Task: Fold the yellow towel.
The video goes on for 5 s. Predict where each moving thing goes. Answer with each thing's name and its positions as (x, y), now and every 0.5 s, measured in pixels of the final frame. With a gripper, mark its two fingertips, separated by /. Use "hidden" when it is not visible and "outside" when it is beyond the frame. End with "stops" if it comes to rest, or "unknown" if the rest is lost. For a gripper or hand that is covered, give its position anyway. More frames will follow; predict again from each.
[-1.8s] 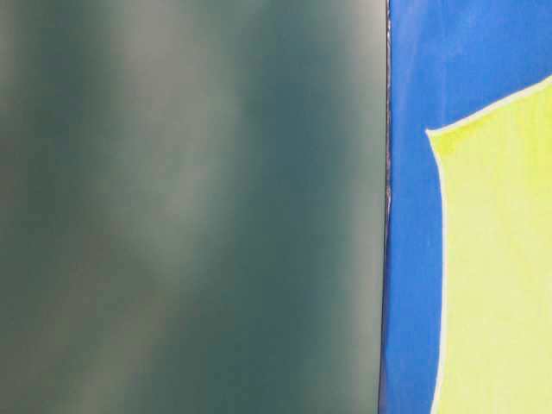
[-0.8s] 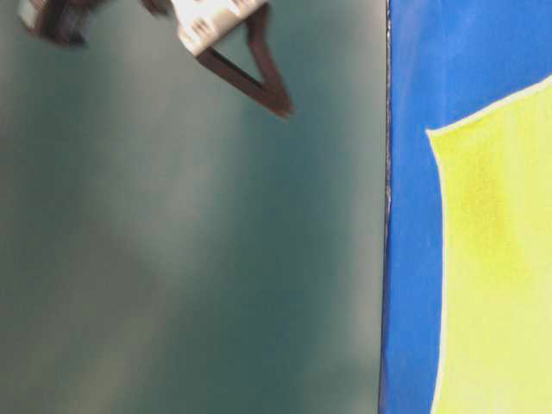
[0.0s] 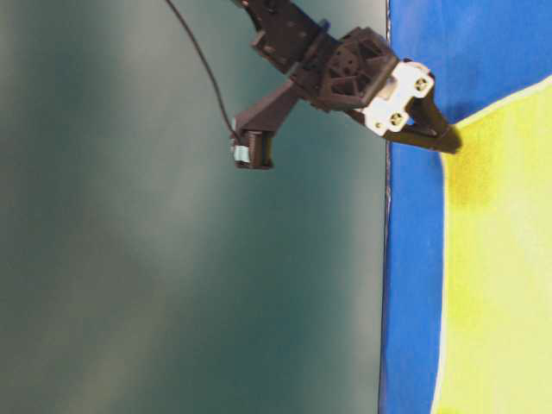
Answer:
yellow towel: (505, 259) (502, 259) (497, 258) (485, 254) (513, 249) (535, 243) (538, 241) (538, 241) (538, 241) (536, 243) (507, 231)
right gripper: (460, 148)/(455, 151) (457, 145)/(453, 148) (448, 142)/(445, 144) (423, 137)/(419, 140) (480, 112)/(476, 116) (540, 82)/(539, 86) (550, 84)/(542, 97) (496, 103)/(468, 112) (539, 111)/(530, 116) (549, 113)/(545, 117) (476, 102)/(472, 106)

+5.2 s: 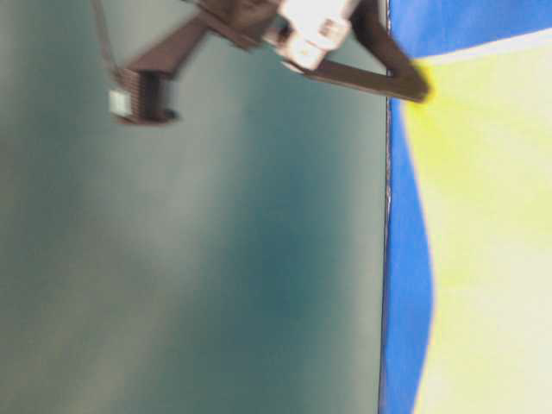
yellow towel: (488, 223) (443, 223) (444, 196) (445, 169) (449, 152) (461, 37) (470, 76) (482, 134) (485, 151) (488, 166) (492, 174)
right gripper: (429, 95)/(424, 98) (339, 91)/(334, 96) (320, 132)/(316, 136) (302, 173)/(299, 176) (293, 160)/(289, 163) (298, 65)/(293, 68) (329, 118)/(324, 122) (352, 166)/(348, 170) (359, 176)/(354, 180) (343, 159)/(338, 163) (294, 89)/(290, 92)
left gripper: outside outside outside (386, 121)/(372, 111) (404, 114)/(391, 105) (419, 0)/(406, 0) (520, 28)/(507, 18) (546, 163)/(528, 162) (550, 224)/(532, 212) (511, 299)/(451, 272) (386, 397)/(350, 353)

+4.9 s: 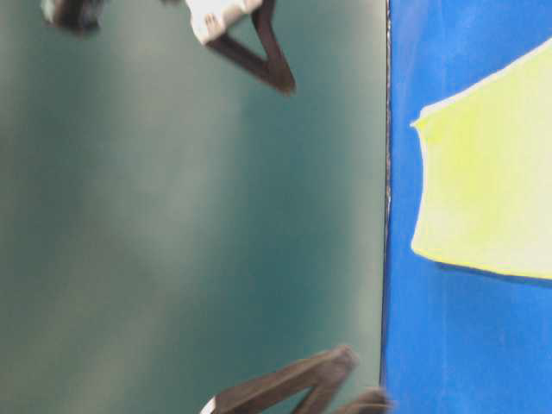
yellow towel: (492, 174) (492, 174) (492, 174) (492, 174) (492, 174) (492, 174) (490, 174) (476, 175) (471, 176) (499, 175) (513, 171)
right gripper: (294, 89)/(290, 92) outside outside (326, 64)/(321, 67) (409, 127)/(404, 130) (438, 127)/(435, 130) (432, 122)/(429, 126) (399, 119)/(395, 123) (391, 109)/(386, 113) (457, 88)/(452, 93) (531, 71)/(525, 76)
left gripper: (386, 397)/(350, 353) outside outside (313, 303)/(303, 297) (398, 247)/(391, 242) (440, 249)/(436, 245) (432, 248)/(428, 244) (401, 251)/(396, 246) (400, 262)/(395, 257) (480, 284)/(474, 278) (543, 277)/(542, 272)

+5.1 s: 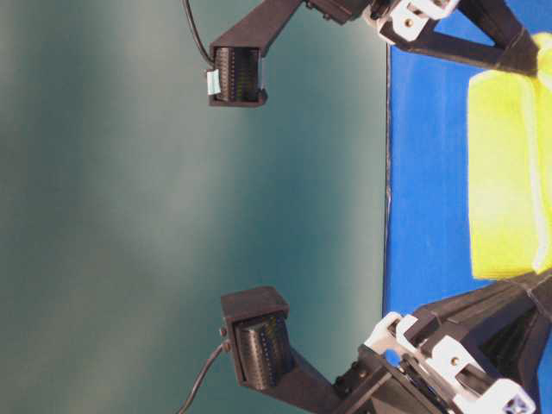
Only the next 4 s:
right gripper: (543, 68)/(537, 73) (545, 69)/(507, 74) outside outside outside outside outside outside outside
left gripper: (550, 274)/(550, 270) (534, 284)/(491, 271) outside outside outside outside outside outside outside

